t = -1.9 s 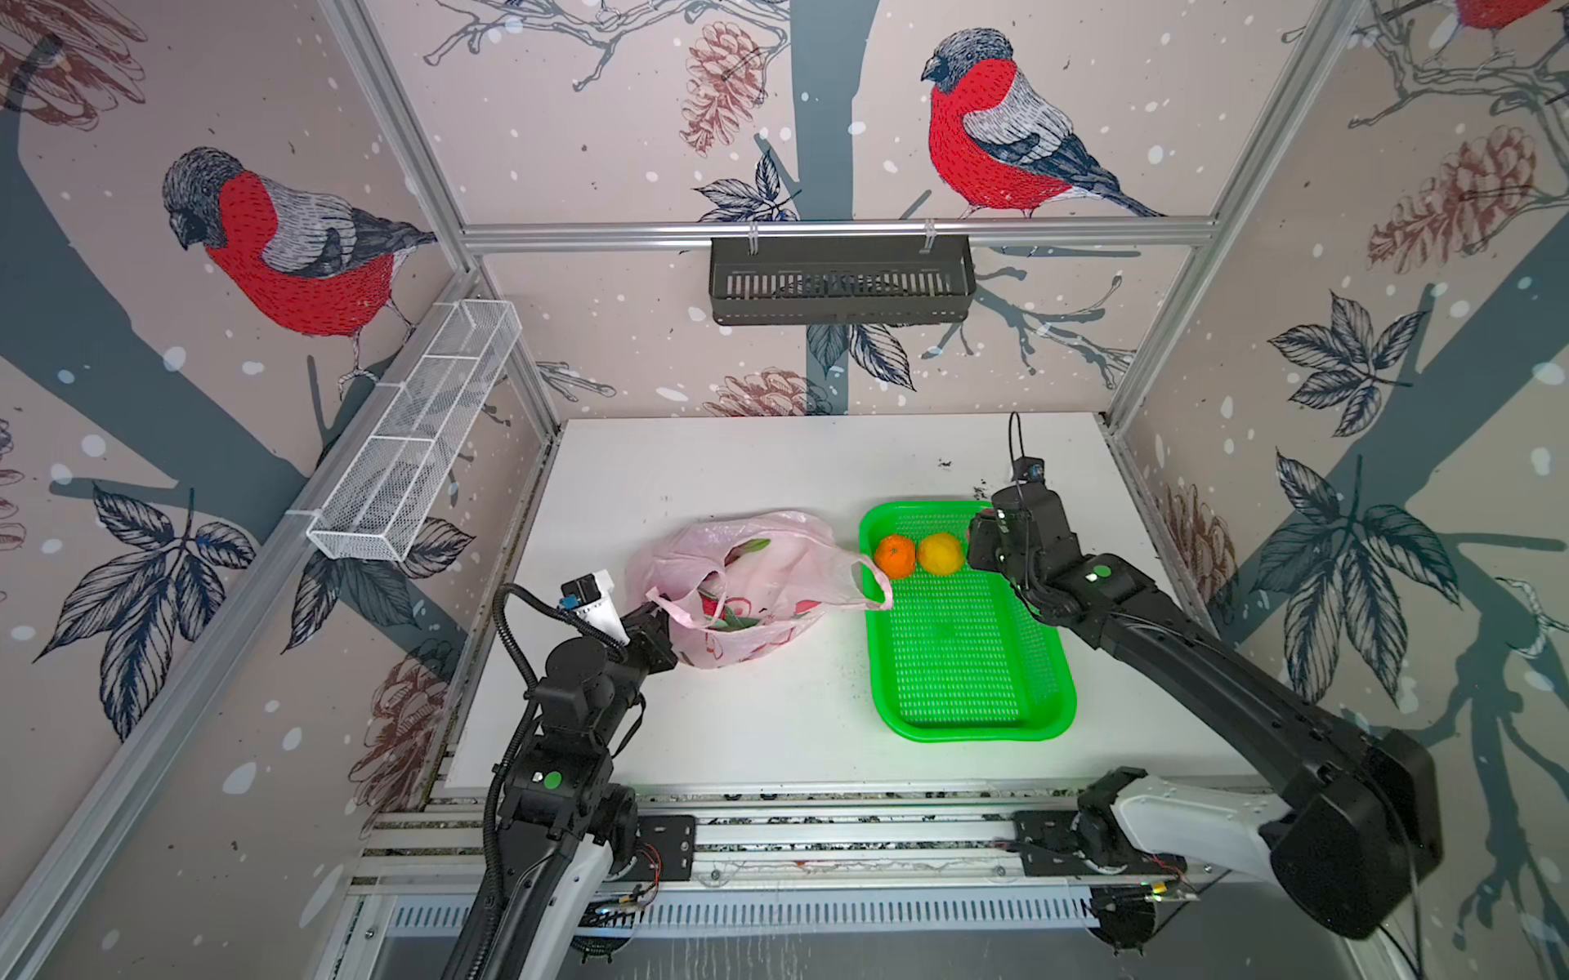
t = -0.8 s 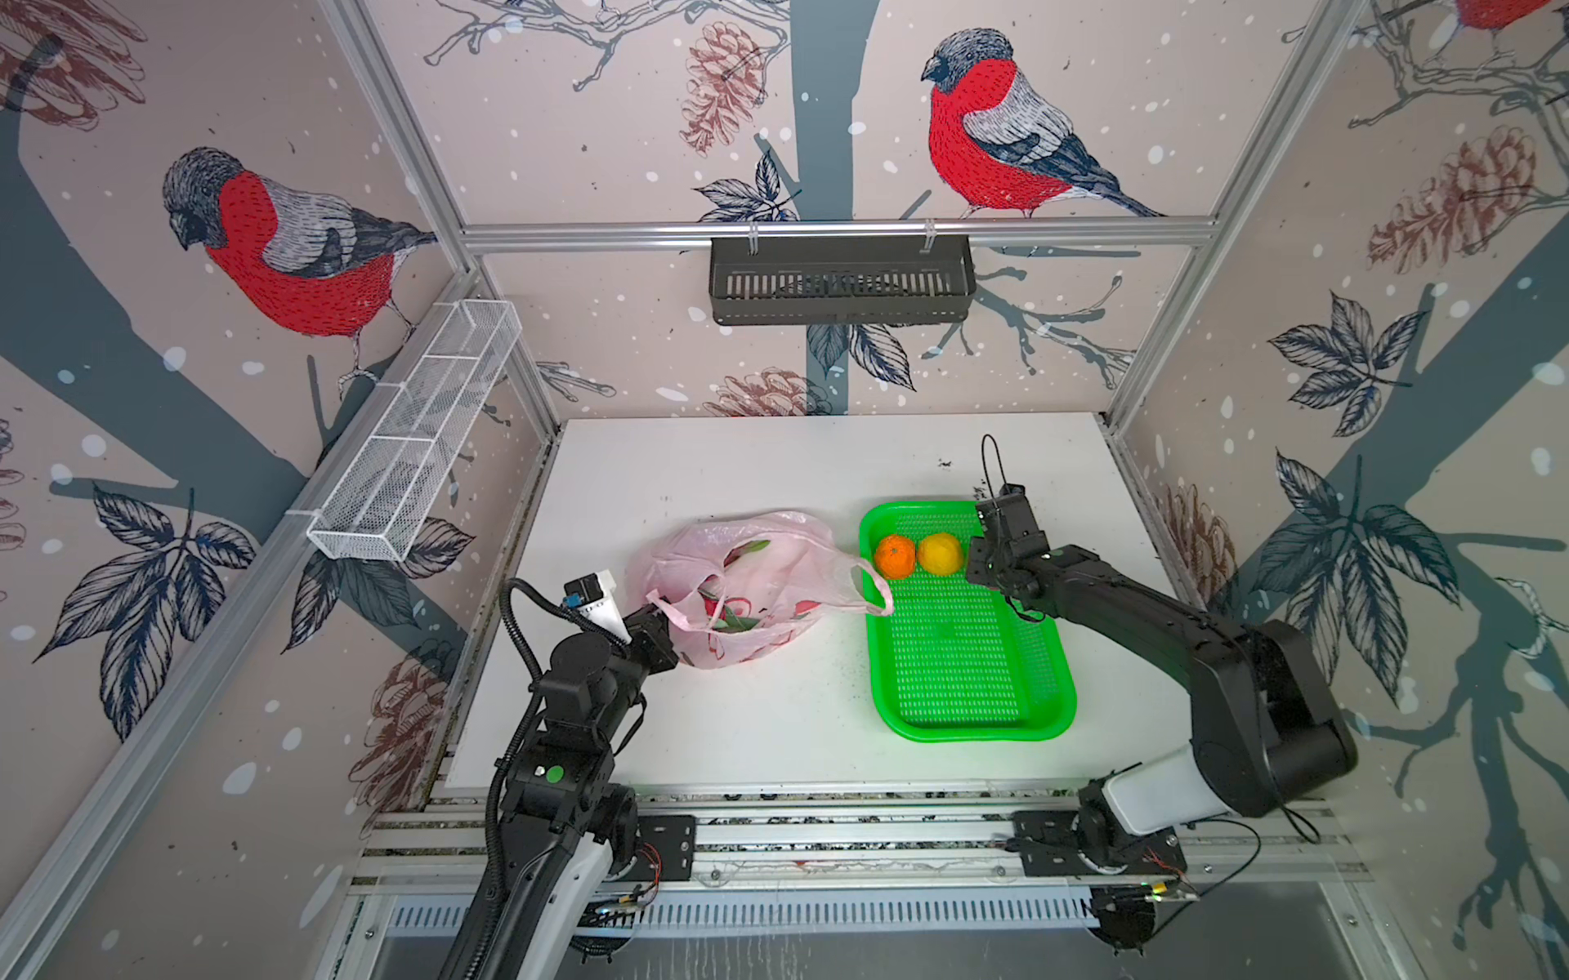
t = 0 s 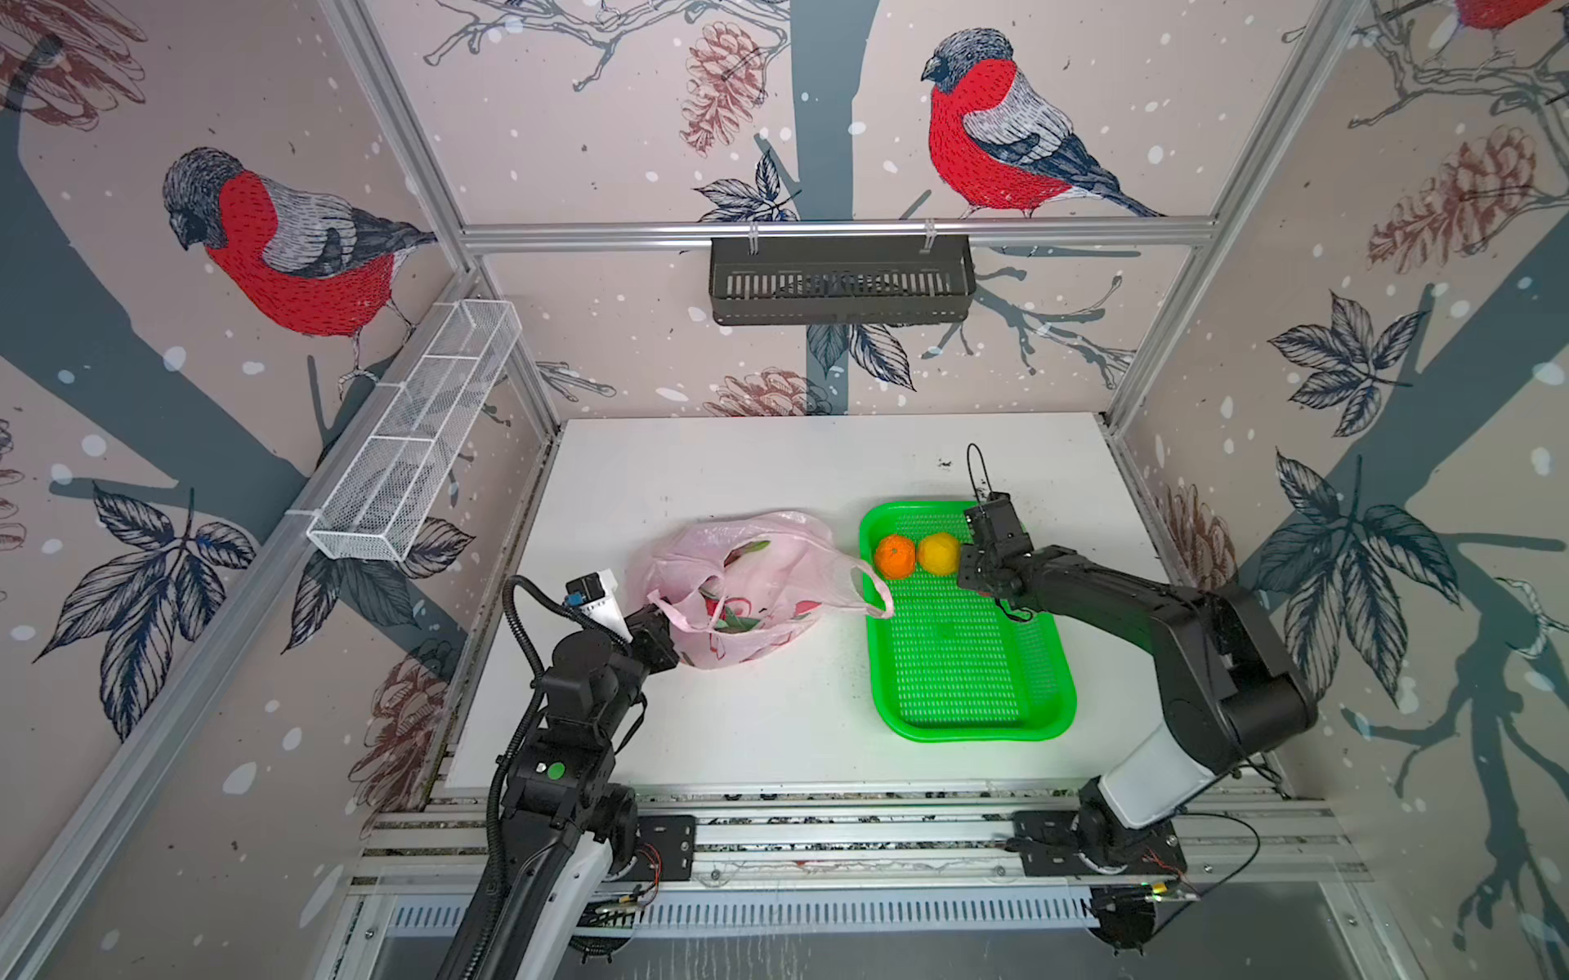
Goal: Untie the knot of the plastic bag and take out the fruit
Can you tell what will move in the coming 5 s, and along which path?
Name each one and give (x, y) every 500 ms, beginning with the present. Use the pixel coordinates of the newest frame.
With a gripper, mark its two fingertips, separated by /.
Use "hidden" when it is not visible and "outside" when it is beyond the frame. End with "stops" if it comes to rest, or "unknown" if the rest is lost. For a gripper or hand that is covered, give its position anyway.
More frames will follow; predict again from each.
right gripper: (959, 583)/(971, 549) (954, 583)/(966, 546) (952, 583)/(964, 545) (951, 583)/(961, 544) (932, 585)/(925, 538) (820, 612)/(816, 571) (718, 642)/(720, 610) (713, 673)/(714, 636) (710, 654)/(719, 621) stops

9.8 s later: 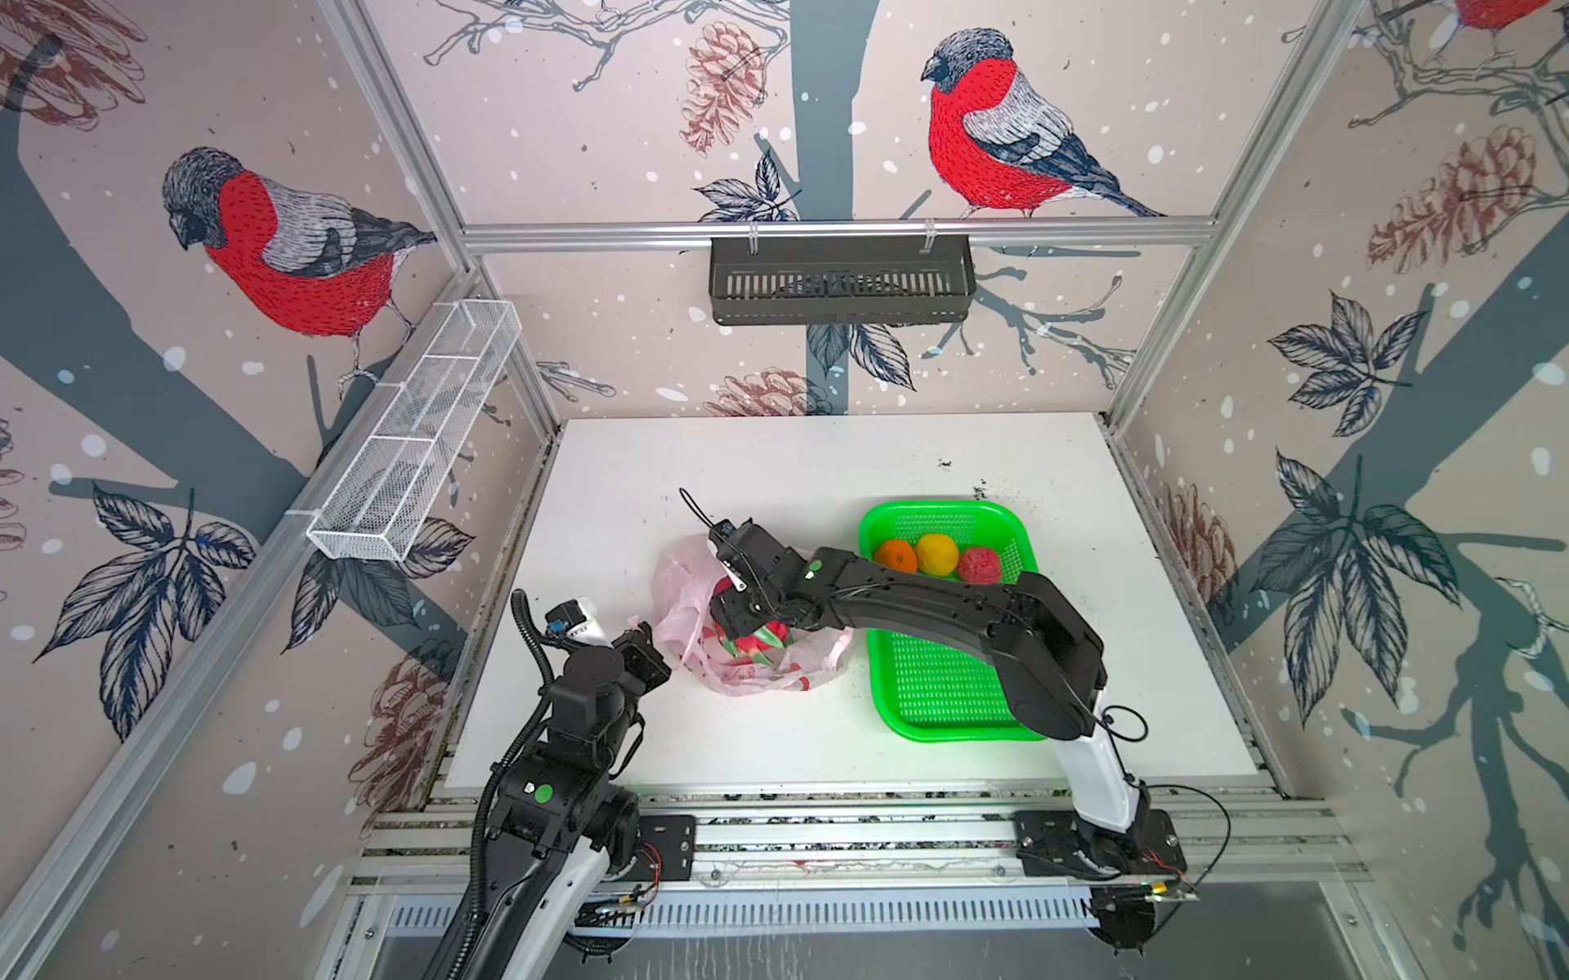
red dragon fruit: (750, 620) (750, 614) (750, 608) (747, 599) (744, 594) (740, 596) (738, 583) (736, 562) (734, 542) (725, 516) (729, 483)
left gripper: (640, 625)/(647, 627) (637, 623)/(645, 626) (635, 622)/(642, 625) (634, 621)/(641, 623) (631, 610)/(638, 612) (632, 591)/(640, 593) (632, 595)/(639, 597) (628, 602)/(635, 604) stops
right gripper: (721, 630)/(745, 593) (722, 626)/(745, 587) (723, 620)/(745, 581) (721, 612)/(742, 572) (722, 615)/(739, 571) (729, 635)/(736, 581) (729, 622)/(738, 568) (723, 595)/(739, 546) (716, 570)/(739, 525) (705, 548)/(734, 500) (708, 517)/(741, 472)

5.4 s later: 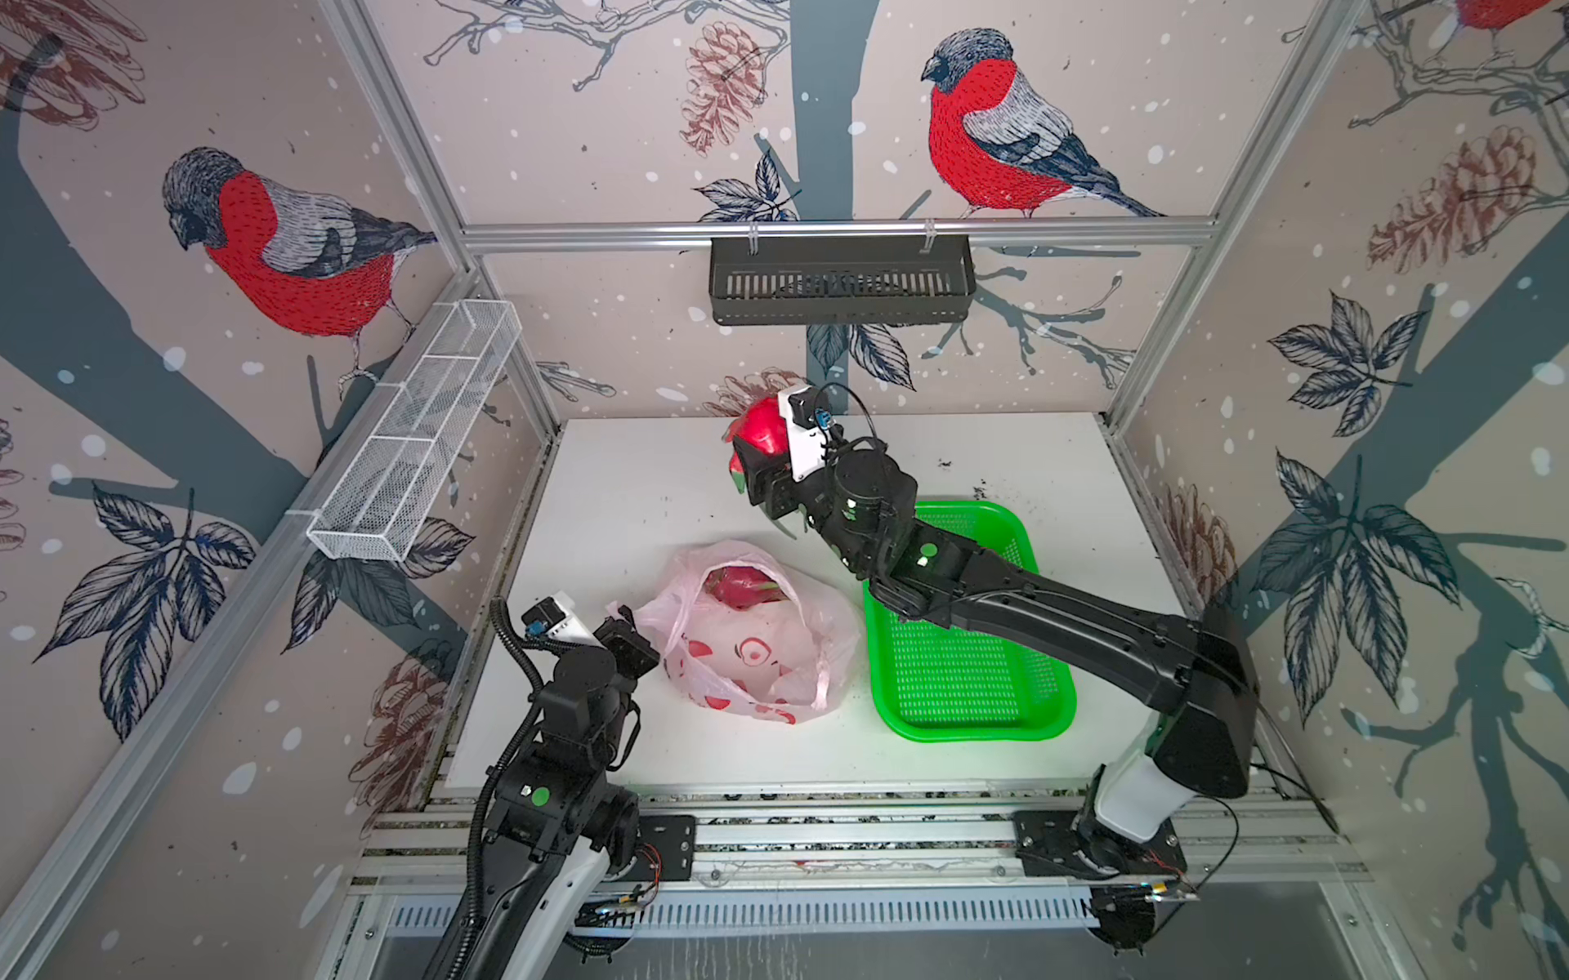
red dragon fruit: (770, 443) (833, 443) (892, 495) (911, 543) (915, 576) (919, 604) stops
right gripper: (748, 478)/(784, 439) (814, 478)/(851, 439) (867, 524)/(907, 490) (886, 568)/(925, 536) (891, 593)/(930, 569) (894, 614)/(934, 597) stops

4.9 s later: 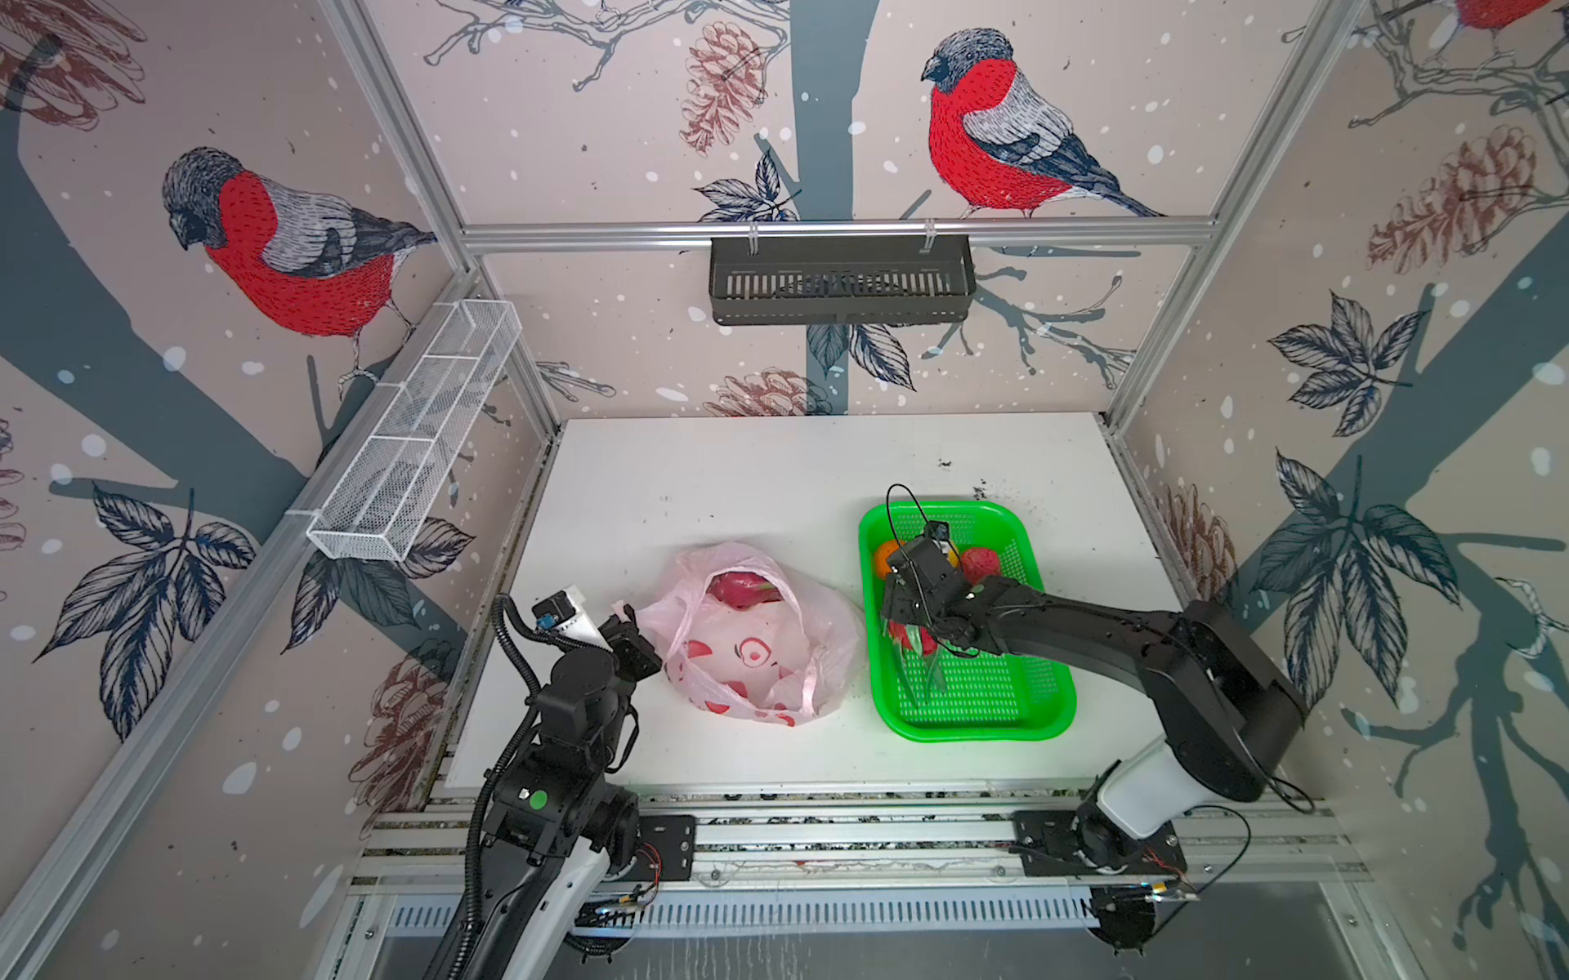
right gripper: (890, 620)/(932, 605) (886, 620)/(936, 605) (883, 618)/(937, 603) (884, 608)/(935, 594) (870, 586)/(892, 556) (821, 583)/(811, 532) (748, 619)/(725, 558) (735, 638)/(714, 586) (722, 658)/(704, 613) (730, 641)/(717, 599) (740, 633)/(728, 591)

